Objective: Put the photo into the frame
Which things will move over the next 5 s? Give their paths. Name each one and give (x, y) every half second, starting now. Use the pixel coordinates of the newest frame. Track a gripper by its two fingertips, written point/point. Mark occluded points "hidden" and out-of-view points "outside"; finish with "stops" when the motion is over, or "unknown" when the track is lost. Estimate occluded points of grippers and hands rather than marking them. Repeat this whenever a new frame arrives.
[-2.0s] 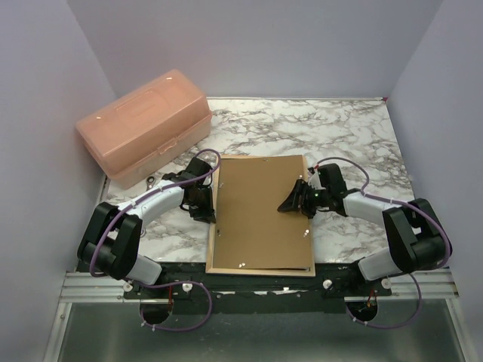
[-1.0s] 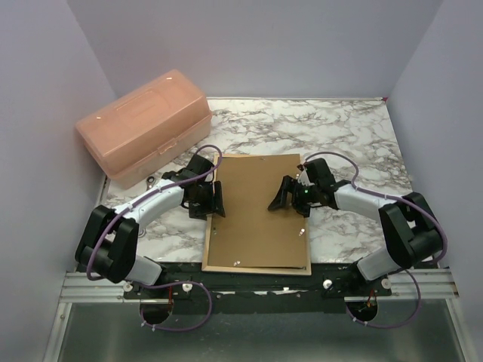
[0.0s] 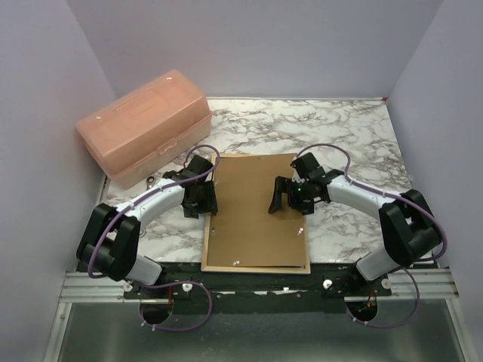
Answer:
wooden picture frame: (257, 213) (257, 213) (257, 213) (257, 213) (257, 212) (259, 198) stops
brown backing board: (256, 211) (256, 211) (257, 213) (257, 213) (257, 212) (259, 198) stops
robot's left gripper: (199, 216)/(214, 213) (199, 216)/(214, 213) (199, 216)/(214, 213) (205, 217)/(221, 213) (207, 218)/(223, 214) (212, 201)/(228, 196) (212, 207)/(232, 200) (209, 208)/(229, 202) (206, 219)/(225, 214) (209, 219)/(224, 215) (209, 213)/(220, 210)
robot's right gripper: (270, 211)/(292, 214) (275, 209)/(298, 212) (284, 204)/(309, 206) (288, 214)/(313, 217) (281, 213)/(304, 217) (283, 198)/(306, 202) (285, 202)/(308, 206) (289, 208)/(312, 213) (287, 209)/(309, 214) stops

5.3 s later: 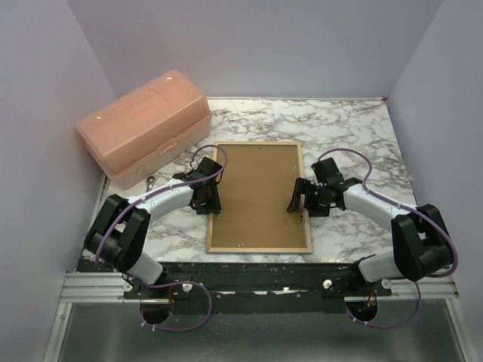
robot's left gripper: (210, 212)/(217, 211) (210, 212)/(216, 211) (209, 212)/(214, 211) (209, 212)/(213, 212) (199, 214)/(219, 211) (199, 214)/(219, 210) (198, 215)/(219, 212) (198, 217)/(218, 213) (199, 217)/(220, 213) (203, 218)/(223, 214) (211, 226)/(231, 223)
robot's right gripper: (288, 210)/(307, 215) (288, 210)/(308, 215) (288, 209)/(309, 214) (290, 210)/(310, 215) (290, 210)/(311, 215) (283, 211)/(304, 214) (293, 215)/(312, 218) (297, 215)/(305, 216) (301, 216)/(302, 216) (287, 213)/(307, 216) (289, 222)/(309, 226)

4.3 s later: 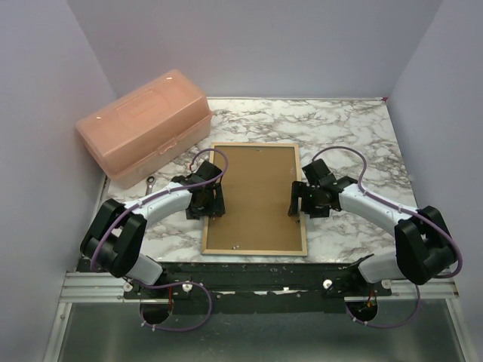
wooden picture frame: (254, 199) (257, 203) (259, 207) (260, 210) (260, 210) (260, 210) (259, 210) (260, 212) (265, 224) stops
brown backing board: (254, 199) (257, 203) (259, 207) (260, 210) (260, 210) (260, 210) (259, 210) (260, 212) (265, 224) stops
robot's left gripper: (201, 217)/(221, 214) (209, 222)/(228, 218) (210, 234)/(233, 229) (200, 220)/(224, 214) (206, 207)/(226, 201) (208, 209)/(226, 204) (208, 209)/(226, 204) (211, 210)/(227, 207) (214, 222)/(234, 220) (211, 200)/(233, 195) (214, 195)/(229, 192)
robot's right gripper: (290, 213)/(310, 216) (286, 218)/(307, 222) (289, 224)/(312, 229) (286, 200)/(310, 205) (290, 180)/(312, 186) (291, 177)/(304, 181) (297, 179)/(302, 180) (298, 180)/(303, 181) (304, 192)/(309, 193) (295, 192)/(310, 195) (295, 191)/(310, 194)

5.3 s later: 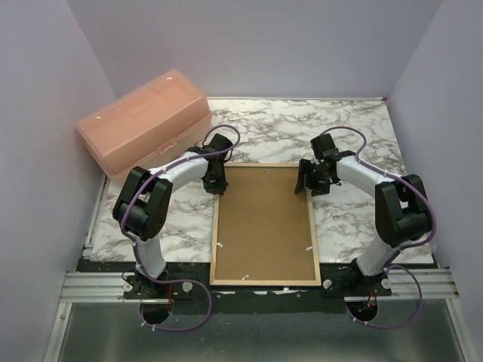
wooden picture frame: (265, 224) (265, 224) (265, 224) (263, 222) (258, 208) (254, 202) stops
brown backing board: (265, 224) (265, 224) (265, 224) (263, 222) (258, 208) (254, 202) stops
robot's left gripper: (217, 193)/(221, 193) (215, 193)/(222, 192) (204, 214)/(224, 209) (216, 228)/(234, 223) (224, 243)/(242, 238) (243, 248)/(261, 244) (245, 228)/(259, 223) (205, 213)/(221, 205) (174, 201)/(196, 193) (174, 196)/(195, 190) (182, 192)/(202, 187)
robot's right gripper: (295, 191)/(310, 195) (292, 191)/(312, 195) (291, 191)/(314, 196) (286, 198)/(308, 203) (256, 163)/(277, 166) (249, 162)/(271, 163) (286, 181)/(310, 184) (299, 210)/(320, 215) (298, 217)/(322, 223) (294, 221)/(318, 229) (291, 216)/(314, 225)

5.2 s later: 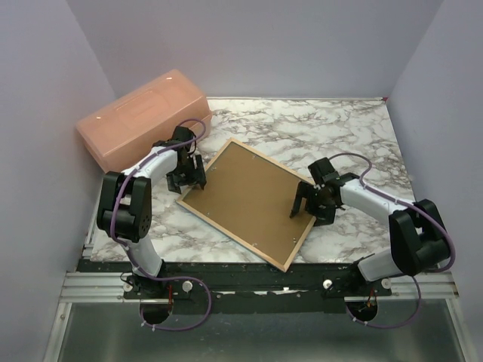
wooden picture frame: (254, 201) (264, 197) (263, 205) (259, 207) (258, 207) (258, 207) (264, 213) (265, 216) stops
brown backing board: (254, 201) (264, 197) (263, 205) (259, 207) (258, 207) (258, 207) (264, 213) (265, 216) stops
robot's left gripper: (183, 192)/(203, 188) (194, 205)/(214, 202) (199, 237)/(219, 234) (194, 238)/(218, 233) (190, 211)/(212, 204) (193, 201)/(211, 196) (201, 214)/(218, 211) (200, 219)/(220, 215) (201, 218)/(211, 216) (201, 217)/(204, 216) (193, 214)/(212, 211)
robot's right gripper: (291, 215)/(314, 224) (303, 202)/(325, 210) (300, 192)/(322, 197) (296, 192)/(319, 197) (296, 195)/(320, 200) (296, 196)/(319, 201) (299, 197)/(323, 202) (301, 196)/(325, 201) (300, 197)/(324, 202) (301, 200)/(325, 205) (302, 202)/(326, 208)

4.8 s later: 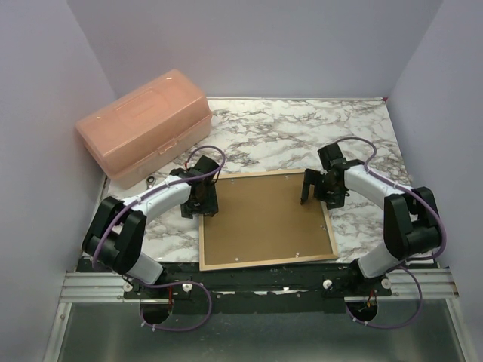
wooden picture frame: (265, 218) (264, 219) (256, 216) (238, 215) (233, 215) (232, 215) (232, 215) (232, 215) (232, 215) (236, 211) (242, 199)
brown backing board: (265, 218) (264, 219) (256, 216) (238, 215) (233, 215) (232, 215) (232, 215) (232, 215) (232, 215) (236, 211) (242, 199)
robot's left gripper: (193, 216)/(211, 213) (195, 226)/(214, 222) (194, 216)/(212, 211) (175, 213)/(196, 207) (176, 199)/(198, 192) (200, 200)/(219, 193) (207, 204)/(225, 198) (209, 207)/(227, 202) (206, 210)/(226, 205) (211, 214)/(231, 210) (211, 212)/(231, 209)
robot's right gripper: (302, 202)/(326, 208) (302, 203)/(326, 209) (297, 206)/(320, 212) (277, 208)/(301, 212) (279, 210)/(303, 212) (284, 229)/(305, 228) (288, 229)/(305, 228) (296, 227)/(297, 227) (288, 224)/(304, 223) (296, 213)/(299, 213) (301, 194)/(306, 195)

